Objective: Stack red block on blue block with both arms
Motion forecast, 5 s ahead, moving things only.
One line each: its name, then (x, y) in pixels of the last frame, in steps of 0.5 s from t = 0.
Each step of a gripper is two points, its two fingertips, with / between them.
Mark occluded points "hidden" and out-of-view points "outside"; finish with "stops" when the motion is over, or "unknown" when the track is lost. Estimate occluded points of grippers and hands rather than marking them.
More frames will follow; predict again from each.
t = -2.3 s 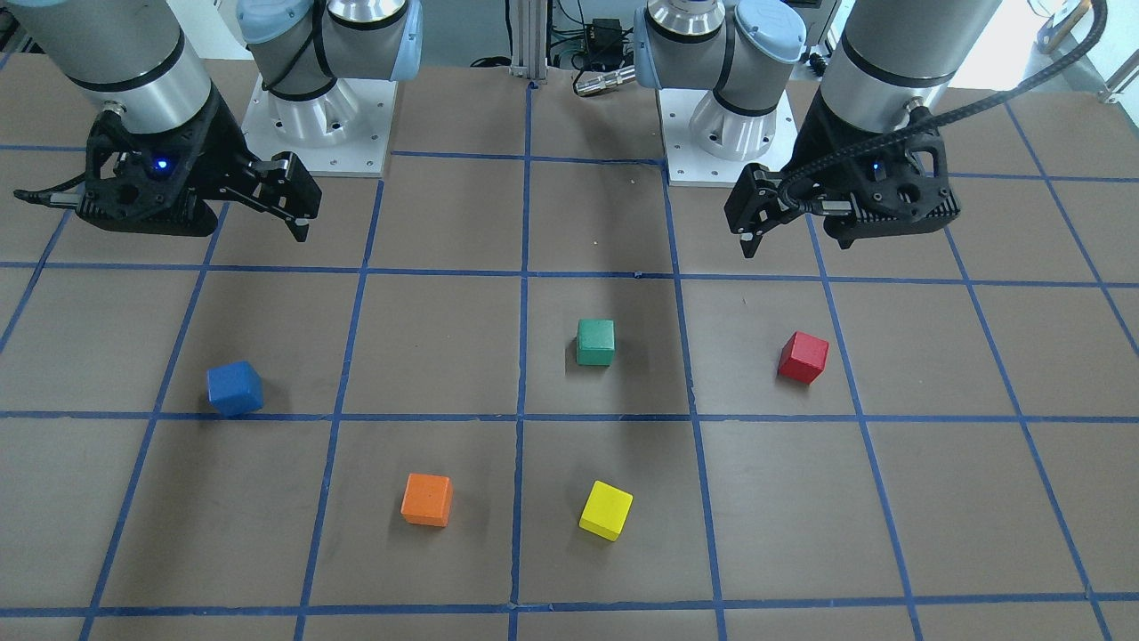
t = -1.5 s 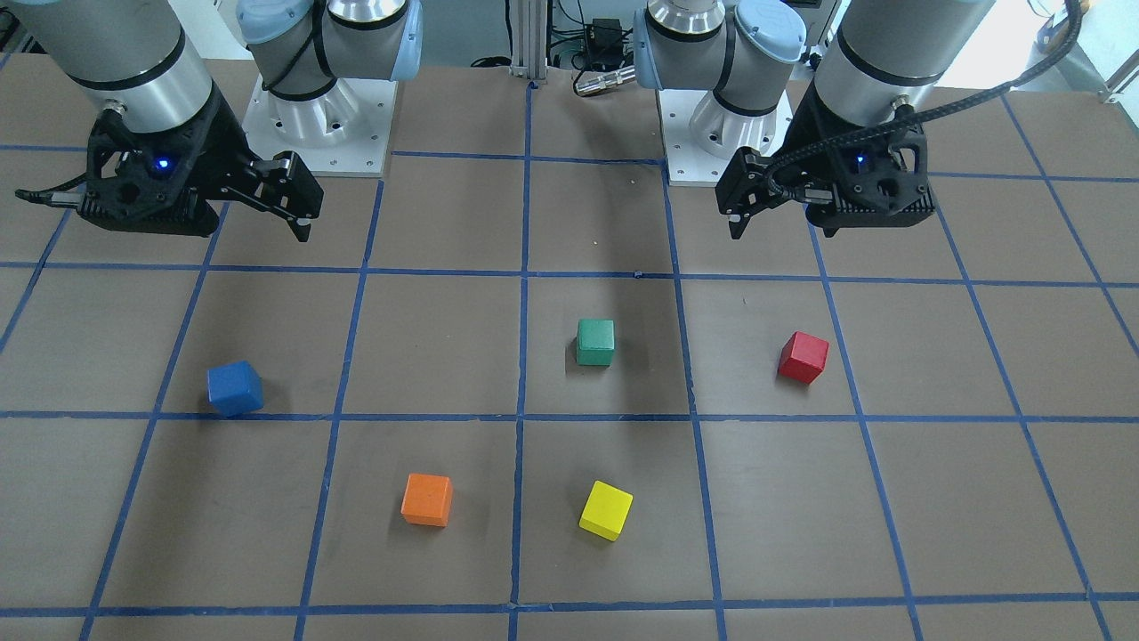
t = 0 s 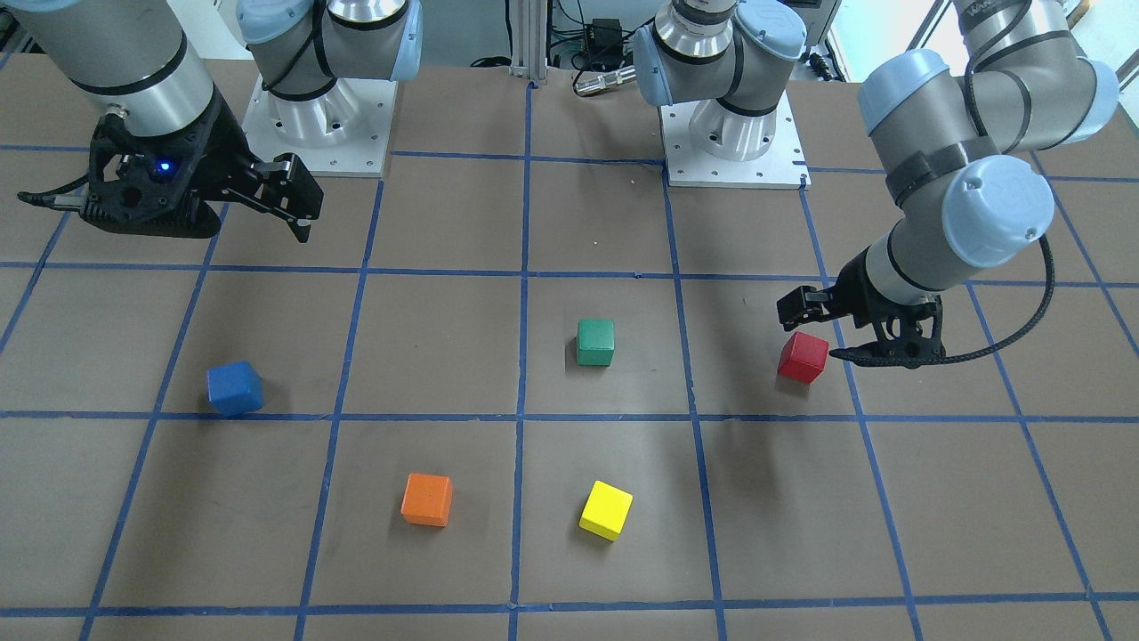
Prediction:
red block: (803, 356) (803, 356) (803, 356) (805, 363) (770, 375) (679, 388) (587, 400) (529, 412) (525, 422) (521, 432) (520, 436)
robot's left gripper: (851, 322)/(786, 324) (843, 345)/(782, 336) (838, 361)/(779, 345) (827, 365)/(787, 354) (817, 387)/(778, 381) (696, 409)/(655, 407) (583, 413)/(544, 411) (548, 419)/(510, 416) (543, 426)/(492, 421) (595, 415)/(522, 408) (743, 358)/(661, 352)
robot's right gripper: (304, 236)/(215, 231) (303, 236)/(214, 231) (303, 236)/(215, 231) (302, 236)/(213, 231) (300, 235)/(211, 230) (300, 236)/(211, 230) (301, 237)/(212, 232) (301, 243)/(213, 238) (298, 248)/(209, 243) (298, 255)/(209, 250) (297, 272)/(208, 267)

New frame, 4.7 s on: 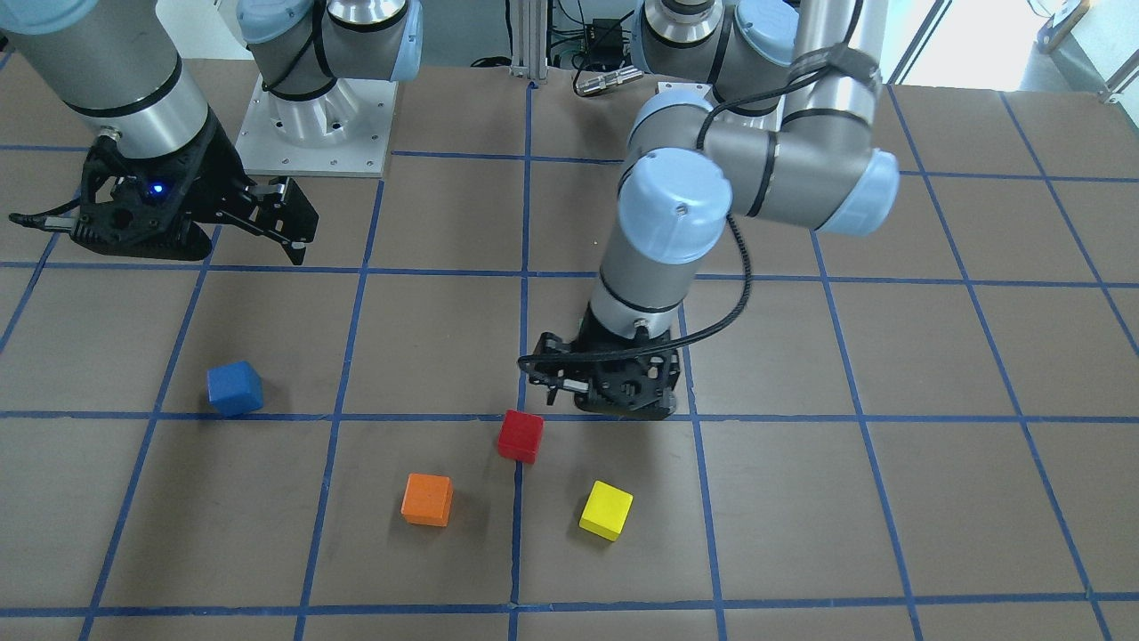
red block: (520, 436) (520, 436) (520, 436) (520, 436) (520, 437) (520, 443) (520, 443) (432, 426) (342, 408) (288, 395) (234, 382)
robot's left gripper: (648, 403)/(572, 395) (777, 313)/(692, 307) (818, 243)/(729, 238) (814, 245)/(726, 241) (817, 246)/(729, 242) (819, 246)/(730, 242) (816, 250)/(727, 246) stops
robot's right gripper: (298, 261)/(210, 256) (301, 293)/(212, 286) (400, 385)/(317, 381) (496, 425)/(421, 418) (543, 442)/(475, 434) (555, 443)/(492, 434) (539, 441)/(502, 435) (474, 438)/(433, 428) (308, 402)/(262, 399) (220, 374)/(174, 380) (221, 370)/(177, 381)

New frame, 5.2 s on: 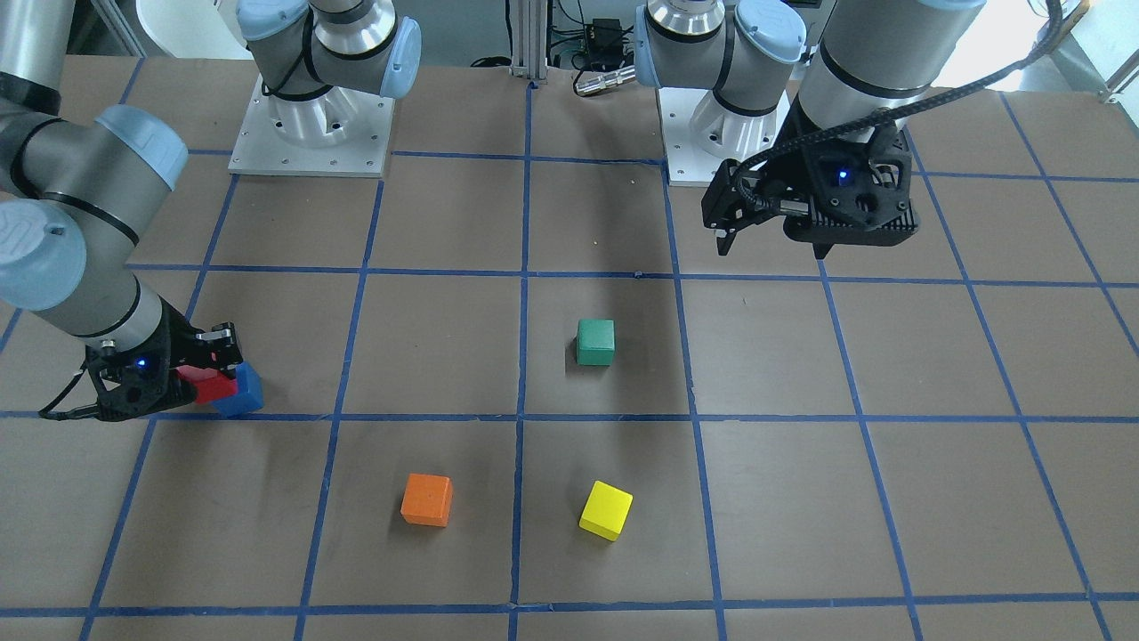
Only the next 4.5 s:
robot's right gripper: (231, 374)/(189, 385) (239, 373)/(197, 384) (240, 367)/(198, 378) (242, 368)/(199, 379) (245, 368)/(194, 381) (241, 351)/(167, 370) (217, 303)/(134, 312) (289, 269)/(200, 265) (310, 268)/(223, 261) (308, 268)/(221, 259)

